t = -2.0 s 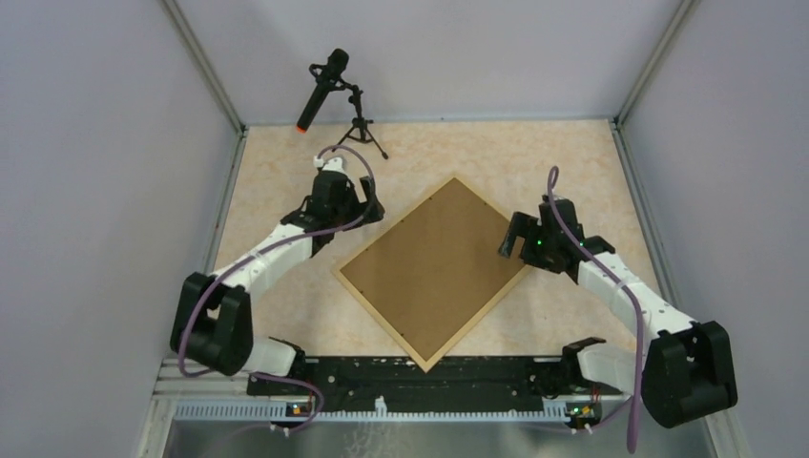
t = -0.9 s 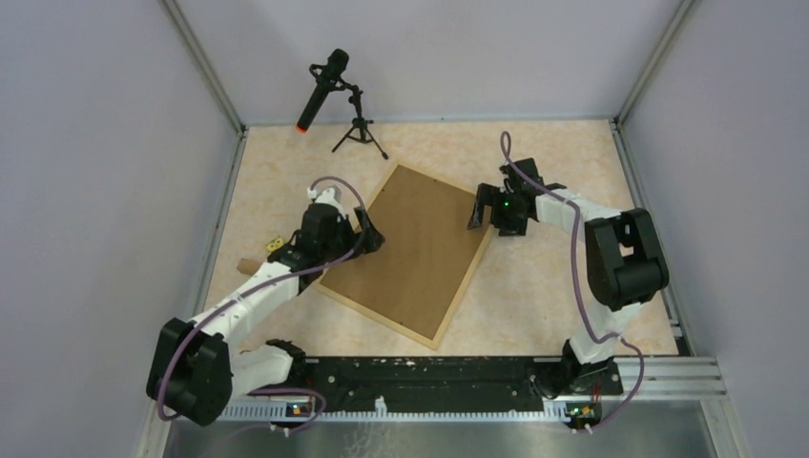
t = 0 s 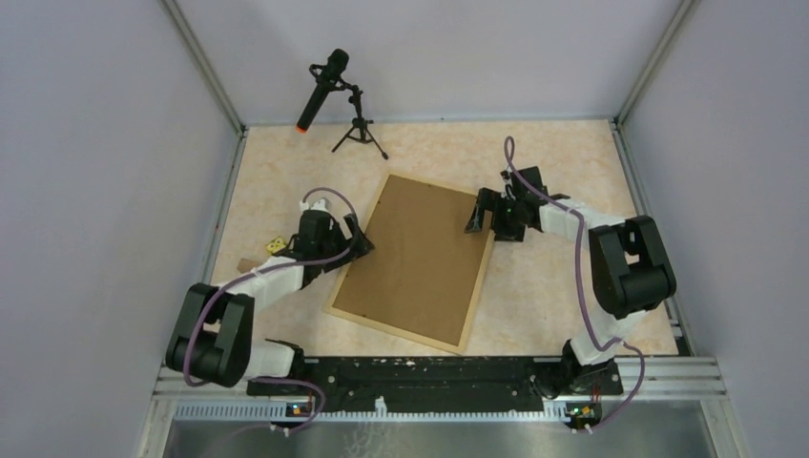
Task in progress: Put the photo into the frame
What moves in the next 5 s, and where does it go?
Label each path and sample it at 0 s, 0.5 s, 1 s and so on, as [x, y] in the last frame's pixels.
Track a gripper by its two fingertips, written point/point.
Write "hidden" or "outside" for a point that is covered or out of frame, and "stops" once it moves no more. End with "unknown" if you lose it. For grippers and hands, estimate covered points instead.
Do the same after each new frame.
robot's left gripper: [348, 259]/[373, 246] [358, 271]/[381, 261] stops
robot's right gripper: [465, 230]/[493, 238] [487, 231]/[510, 239] [501, 233]/[510, 235] [498, 232]/[506, 235] [496, 226]/[505, 228] [494, 225]/[504, 227] [500, 234]/[508, 237] [500, 235]/[509, 237] [490, 229]/[505, 232] [506, 228]/[519, 231] [503, 235]/[511, 237]

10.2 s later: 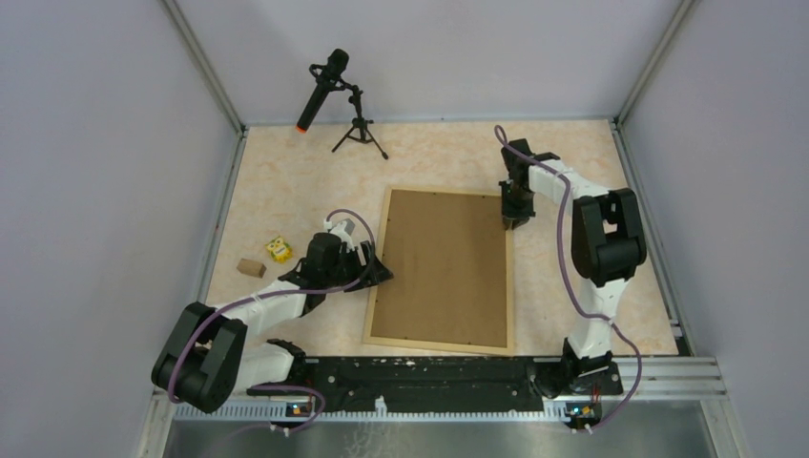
robot's right gripper: [508, 228]/[512, 228] [504, 229]/[511, 230] [487, 226]/[503, 228] [504, 247]/[518, 247] [511, 268]/[520, 268] [508, 268]/[516, 268] [503, 269]/[511, 269] [499, 269]/[509, 270] [502, 296]/[519, 296] [513, 314]/[521, 314] [510, 321]/[518, 321]

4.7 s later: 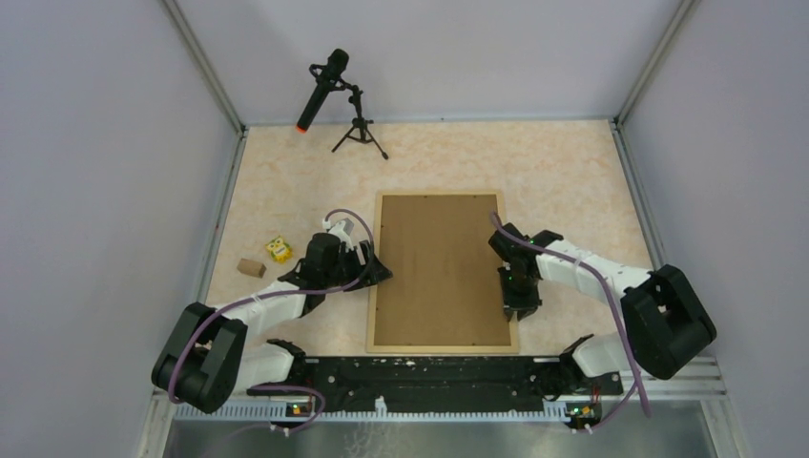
robot's right gripper: [510, 318]/[517, 318] [512, 322]/[520, 322] [513, 322]/[521, 322] [507, 322]/[515, 322] [489, 289]/[516, 293] [506, 306]/[519, 307] [516, 313]/[522, 314] [513, 314]/[519, 314] [511, 316]/[517, 316] [493, 315]/[516, 316] [504, 303]/[523, 305]

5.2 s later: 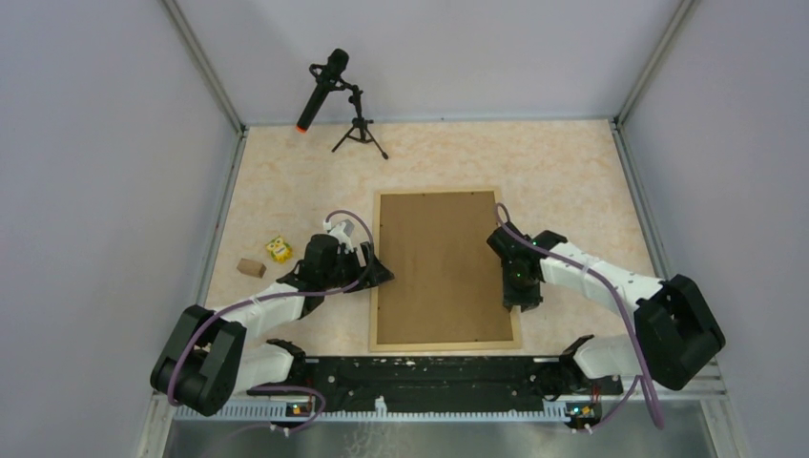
robot's right gripper: [511, 308]/[521, 308] [513, 313]/[519, 313] [512, 315]/[518, 315] [515, 314]/[520, 314] [513, 317]/[519, 317] [513, 317]/[519, 317] [512, 318]/[518, 318] [512, 321]/[519, 319] [493, 300]/[511, 297] [511, 296]/[519, 296] [512, 304]/[517, 304]

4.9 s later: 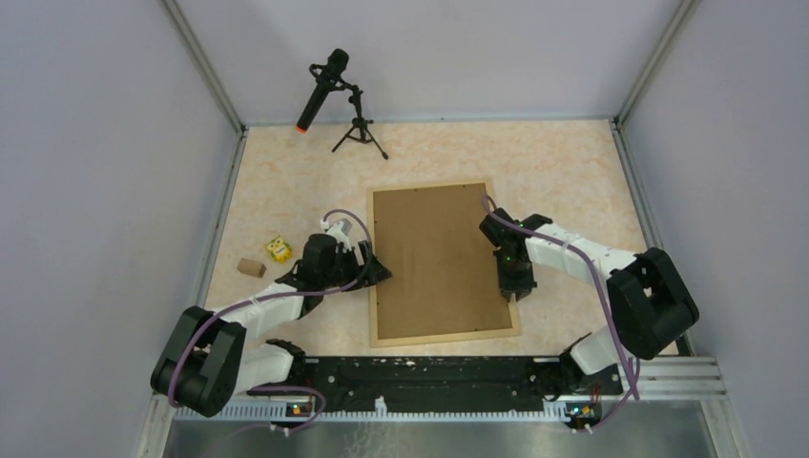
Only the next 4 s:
wooden picture frame with brown backing: [437, 262] [437, 262] [437, 262] [437, 262] [437, 262] [435, 259] [439, 249] [458, 245] [460, 245]
robot's left gripper: [370, 279]/[390, 274] [370, 279]/[391, 274] [370, 279]/[391, 274] [370, 279]/[391, 274] [370, 279]/[391, 274] [367, 277]/[389, 271] [375, 286]/[398, 281] [441, 333]/[465, 340] [444, 310]/[462, 328]
robot's right gripper: [510, 298]/[516, 298] [512, 305]/[517, 305] [511, 305]/[516, 305] [510, 304]/[516, 304] [508, 305]/[513, 304] [497, 301]/[509, 301] [475, 250]/[502, 253] [453, 216]/[479, 216] [501, 234]/[536, 237]

